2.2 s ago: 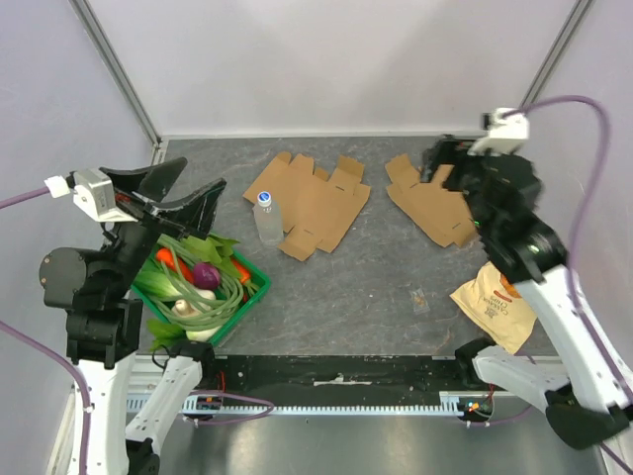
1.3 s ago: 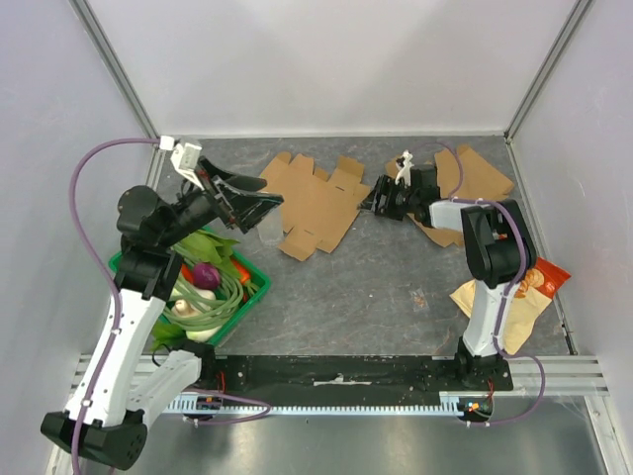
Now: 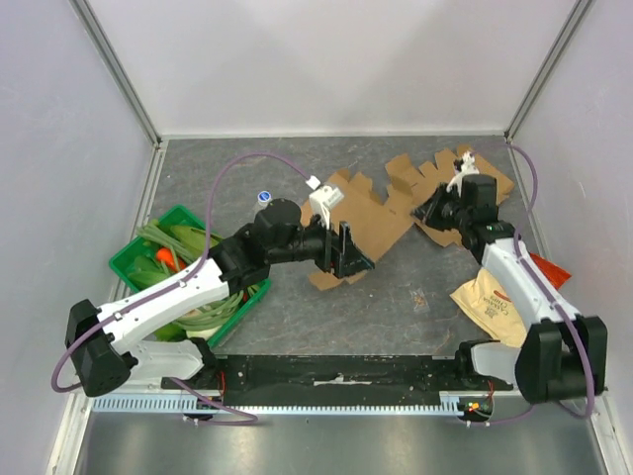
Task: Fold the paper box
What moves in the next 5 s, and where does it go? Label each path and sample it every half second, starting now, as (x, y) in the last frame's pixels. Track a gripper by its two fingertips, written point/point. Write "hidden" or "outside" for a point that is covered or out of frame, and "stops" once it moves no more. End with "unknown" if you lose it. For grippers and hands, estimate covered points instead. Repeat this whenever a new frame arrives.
brown cardboard box blank: (356, 226) (360, 255) (363, 259) (361, 270) (368, 273) (385, 267) (355, 270) (346, 271) (344, 264) (344, 252) (356, 257)
robot's left gripper: (357, 252)/(373, 263) (320, 302)/(342, 307) (352, 248)/(370, 268) (371, 184)/(378, 220) (375, 209)/(376, 224) (359, 213)/(359, 213) (323, 208)/(334, 223) (331, 168)/(334, 171) (350, 208)/(350, 208) (337, 203)/(345, 212) (290, 241)/(303, 251)
robot's right gripper: (413, 212)/(413, 212) (420, 256)/(420, 256) (417, 236)/(417, 236) (414, 232)/(414, 232) (409, 236)/(409, 236) (400, 229)/(416, 224) (380, 227)/(380, 227) (368, 232)/(368, 232) (366, 224)/(366, 224) (366, 216)/(366, 216) (382, 219)/(382, 219)

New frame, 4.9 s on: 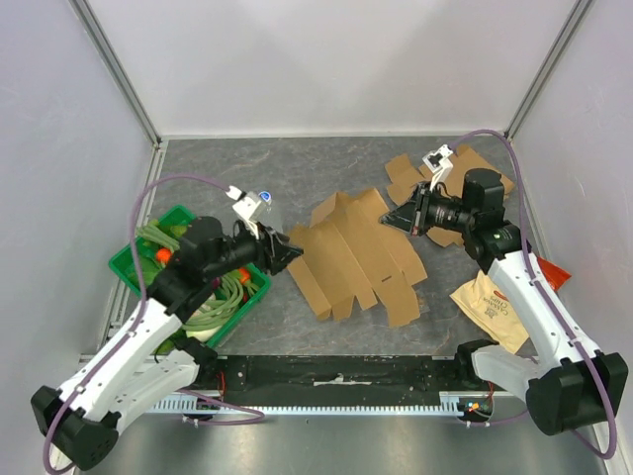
brown cardboard box blank: (356, 256) (355, 261) (356, 262) (359, 270) (366, 282) (369, 284) (363, 287) (354, 294) (353, 296) (348, 293) (335, 285)
robot's left gripper: (290, 237)/(302, 248) (295, 221)/(297, 221) (317, 226)/(317, 226) (330, 250)/(330, 250) (320, 237)/(339, 247) (329, 232)/(342, 239) (322, 236)/(328, 238) (320, 238)/(328, 242) (326, 235)/(333, 239) (324, 232)/(324, 232) (307, 229)/(307, 229)
robot's right gripper: (381, 219)/(381, 219) (382, 223)/(382, 223) (382, 223)/(382, 223) (383, 230)/(383, 230) (396, 243)/(396, 243) (386, 243)/(386, 243) (373, 239)/(373, 239) (363, 244)/(363, 244) (357, 244)/(357, 244) (352, 245)/(368, 231) (337, 241)/(354, 255)

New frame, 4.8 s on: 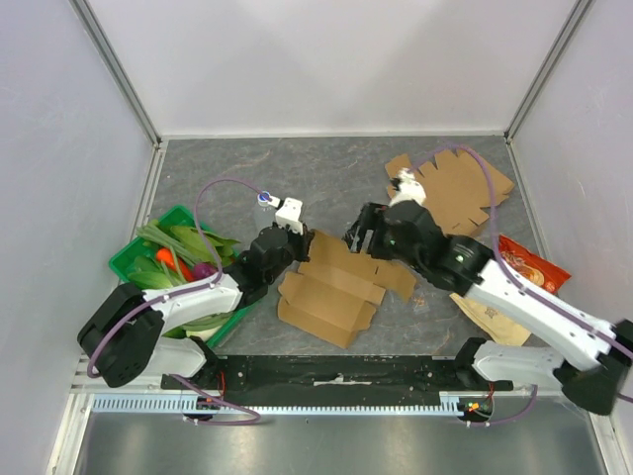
brown cardboard box blank: (338, 286) (327, 283) (325, 282) (327, 283) (336, 286) (352, 293) (358, 276) (357, 270) (359, 272) (357, 274) (358, 277)
robot's left gripper: (312, 231)/(312, 231) (304, 229)/(304, 229) (303, 228)/(303, 228) (302, 231)/(302, 231) (305, 233)/(305, 233) (289, 246)/(304, 248) (289, 267)/(303, 268) (284, 261)/(298, 261) (297, 263)/(313, 265) (315, 257)/(326, 260) (307, 263)/(320, 267)
robot's right gripper: (345, 235)/(371, 239) (332, 241)/(339, 260) (341, 233)/(344, 247) (343, 235)/(345, 245) (347, 234)/(347, 235) (363, 250)/(363, 250) (364, 240)/(364, 240) (361, 242)/(361, 242) stops

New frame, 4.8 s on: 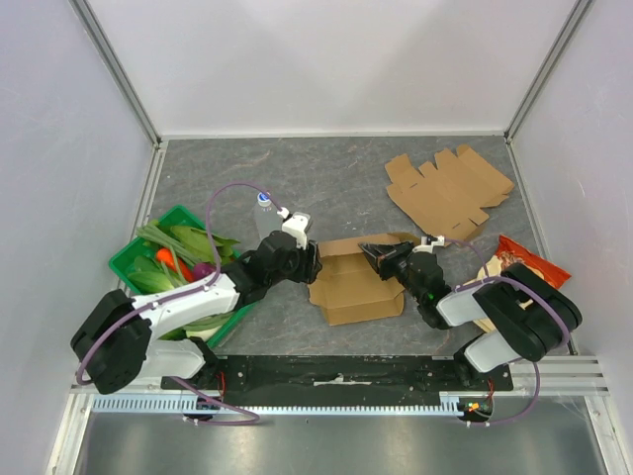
brown cardboard box blank: (357, 277) (359, 278) (363, 283) (364, 284) (363, 285) (361, 289) (358, 286) (354, 284) (351, 283) (348, 287) (347, 288)
robot's left gripper: (305, 260)/(320, 266) (319, 261)/(327, 264) (317, 259)/(328, 262) (321, 262)/(327, 263) (324, 256)/(324, 256) (317, 261)/(320, 260) (306, 274)/(336, 276) (295, 259)/(318, 257) (304, 260)/(311, 260) (290, 256)/(316, 259) (308, 244)/(331, 252)
robot's right gripper: (361, 244)/(361, 244) (361, 245)/(361, 245) (364, 249)/(364, 249) (365, 251)/(365, 251) (364, 253)/(364, 253) (361, 255)/(361, 255) (360, 254)/(360, 254) (347, 253)/(347, 253) (344, 253)/(344, 253) (338, 254)/(343, 260) (366, 255)/(388, 255)

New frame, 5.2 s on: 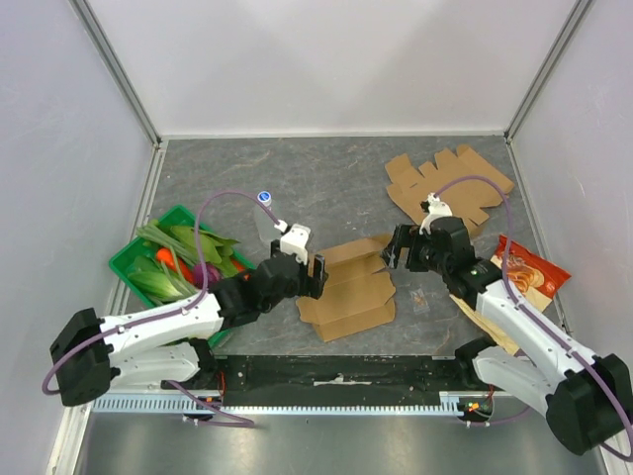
robot's left gripper: (300, 264)/(326, 273) (303, 278)/(315, 280) (304, 277)/(314, 277) (307, 274)/(313, 274) (304, 274)/(316, 274) (307, 264)/(320, 264) (312, 261)/(316, 261) (316, 255)/(318, 255) (312, 254)/(312, 254) (308, 253)/(308, 253) (306, 255)/(306, 255)
robot's right gripper: (382, 254)/(409, 254) (386, 259)/(402, 257) (383, 280)/(395, 278) (392, 285)/(395, 285) (389, 284)/(394, 285) (391, 288)/(396, 288) (390, 287)/(396, 287) (392, 276)/(400, 276) (400, 262)/(408, 263) (398, 259)/(398, 259) (394, 261)/(394, 261)

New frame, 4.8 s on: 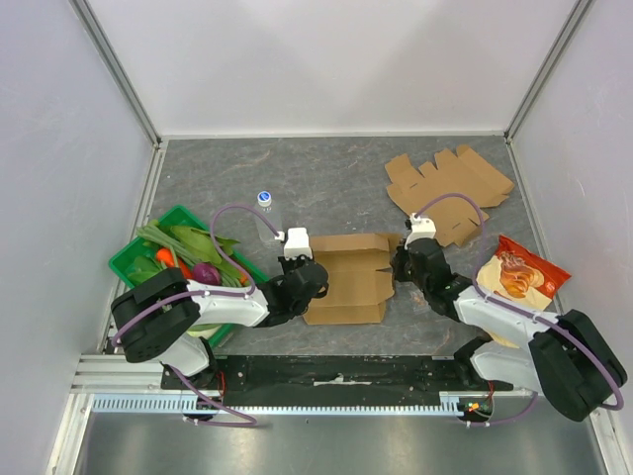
robot's right gripper: (392, 260)/(392, 260) (393, 260)/(393, 260) (379, 259)/(379, 259) (372, 261)/(372, 261) (367, 256)/(367, 256) (369, 269)/(369, 269) (373, 272)/(373, 272) (387, 251)/(388, 251) (374, 250)/(374, 250) (372, 253)/(372, 253) (377, 263)/(377, 263)

